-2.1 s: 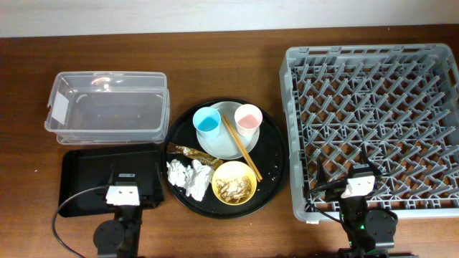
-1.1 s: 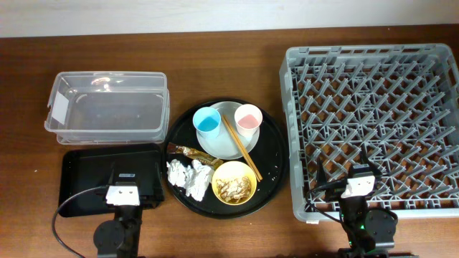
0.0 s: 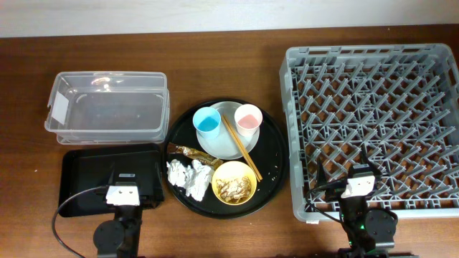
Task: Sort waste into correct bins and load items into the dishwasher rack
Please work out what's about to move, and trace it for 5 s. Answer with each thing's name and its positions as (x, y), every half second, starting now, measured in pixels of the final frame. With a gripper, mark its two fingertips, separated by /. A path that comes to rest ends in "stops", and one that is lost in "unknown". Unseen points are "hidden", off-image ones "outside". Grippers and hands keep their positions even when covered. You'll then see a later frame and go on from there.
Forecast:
blue cup: (207, 123) (207, 123) (207, 123) (207, 123) (207, 123) (207, 123) (208, 123) (211, 122) (216, 114) (211, 102) (214, 110)
robot's left gripper: (115, 164)/(155, 164) (115, 164)/(155, 164) (133, 163)/(170, 171) (127, 153)/(167, 160) (176, 140)/(181, 140) (182, 123)/(198, 122) (190, 124)/(204, 122) (197, 123)/(197, 123) (204, 110)/(204, 110) (192, 101)/(192, 101) (195, 106)/(195, 106)
robot's right gripper: (320, 158)/(358, 153) (320, 158)/(358, 153) (320, 158)/(358, 153) (320, 158)/(358, 153) (320, 158)/(358, 153) (320, 158)/(358, 153) (320, 158)/(358, 153) (320, 158)/(358, 153) (320, 158)/(358, 153) (318, 157)/(353, 154) (317, 165)/(350, 148)

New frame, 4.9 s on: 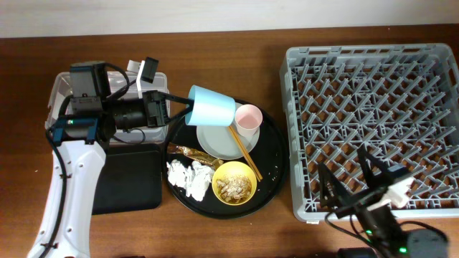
blue cup: (210, 108) (229, 119) (241, 123) (242, 123) (238, 122) (245, 127) (256, 135) (259, 135) (258, 134) (270, 122) (302, 94)
robot's left gripper: (195, 104)/(195, 104) (216, 115)/(216, 115) (229, 117)/(229, 117) (228, 115)/(228, 115) (225, 116)/(225, 116) (233, 122)/(233, 122) (244, 128)/(244, 128) (245, 128)/(245, 128) (245, 128)/(245, 128) (233, 114)/(236, 116) (196, 123)/(202, 122)
robot's right gripper: (321, 163)/(357, 149) (284, 154)/(293, 131) (267, 169)/(265, 140) (256, 150)/(261, 122) (265, 147)/(269, 117) (270, 159)/(267, 126) (265, 161)/(261, 125) (265, 158)/(261, 130) (264, 154)/(262, 132) (262, 146)/(263, 128) (286, 119)/(303, 117)

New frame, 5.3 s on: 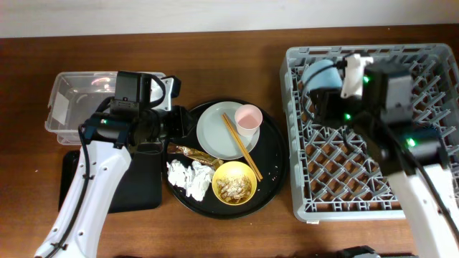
blue cup: (321, 78) (310, 90) (309, 95) (308, 98) stops
pink cup: (248, 120) (248, 120) (248, 120) (248, 120) (248, 120) (247, 121) (248, 118) (230, 104) (243, 118) (256, 124) (264, 121)
robot's left gripper: (189, 122)/(195, 121) (185, 126)/(191, 125) (183, 125)/(189, 124) (183, 123)/(189, 122) (220, 104)/(240, 105) (229, 120)/(241, 120) (235, 118)/(235, 118) (217, 100)/(217, 100) (237, 118)/(237, 118) (244, 121)/(244, 121) (242, 114)/(244, 116)
robot's right gripper: (314, 93)/(336, 92) (303, 99)/(322, 98) (302, 104)/(325, 103) (300, 104)/(328, 103) (306, 104)/(345, 102) (306, 108)/(345, 106) (306, 109)/(345, 107) (266, 130)/(286, 113) (263, 138)/(270, 114) (258, 140)/(262, 121) (259, 138)/(263, 122)

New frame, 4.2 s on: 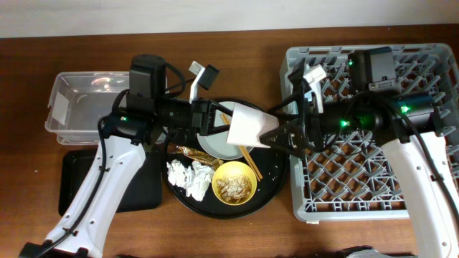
pink cup: (252, 126) (260, 123) (268, 120) (281, 119) (316, 127) (321, 133) (321, 134) (318, 133) (314, 136) stops
robot's left gripper: (244, 121)/(244, 121) (244, 121)/(244, 121) (232, 106)/(235, 107) (187, 117)/(195, 115) (180, 120)/(189, 117) (180, 122)/(189, 118) (179, 122)/(188, 119) (179, 122)/(188, 119) (179, 122)/(188, 119) (179, 126)/(188, 123) (171, 140)/(184, 137)
robot's right gripper: (261, 140)/(267, 115) (259, 139)/(262, 122) (260, 137)/(265, 122) (295, 127)/(315, 121) (314, 130)/(336, 127) (312, 138)/(334, 135) (311, 137)/(333, 135) (310, 137)/(333, 134) (305, 137)/(335, 133) (291, 122)/(323, 119) (278, 124)/(311, 119)

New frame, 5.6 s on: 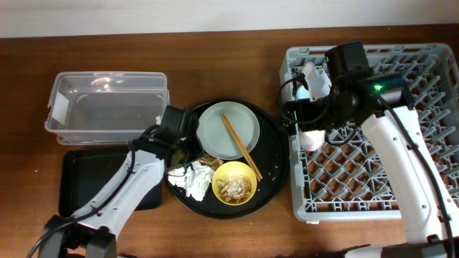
gold snack wrapper: (195, 155) (195, 155) (195, 155) (194, 152) (173, 128) (128, 105) stops
crumpled white napkin: (191, 179) (191, 179) (191, 181) (191, 182) (191, 179) (191, 179) (191, 179) (191, 179) (191, 179) (191, 181) (190, 170)
robot's left gripper: (188, 154)/(197, 150) (187, 156)/(195, 151) (191, 162)/(198, 156) (195, 159)/(195, 159) (178, 129)/(178, 129) (118, 104)/(119, 102) (118, 110)/(136, 95) (138, 155)/(172, 146) (161, 173)/(197, 173) (170, 173)/(204, 175) (175, 175)/(206, 177)

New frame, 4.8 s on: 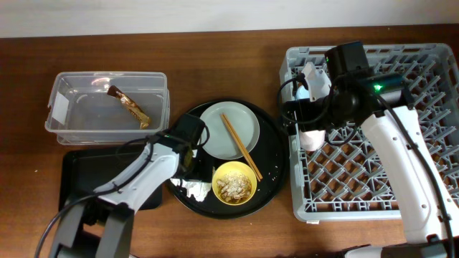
crumpled white napkin: (191, 181) (187, 152) (183, 123) (170, 116) (156, 109) (148, 105) stops
robot's left gripper: (173, 174)/(206, 176) (187, 175)/(195, 176) (179, 113)/(179, 113) (127, 87)/(127, 87) (123, 102)/(155, 92) (129, 93)/(152, 86) (132, 103)/(152, 97) (131, 108)/(159, 100) (138, 110)/(169, 101) (217, 141)/(245, 150) (253, 186)/(266, 194)

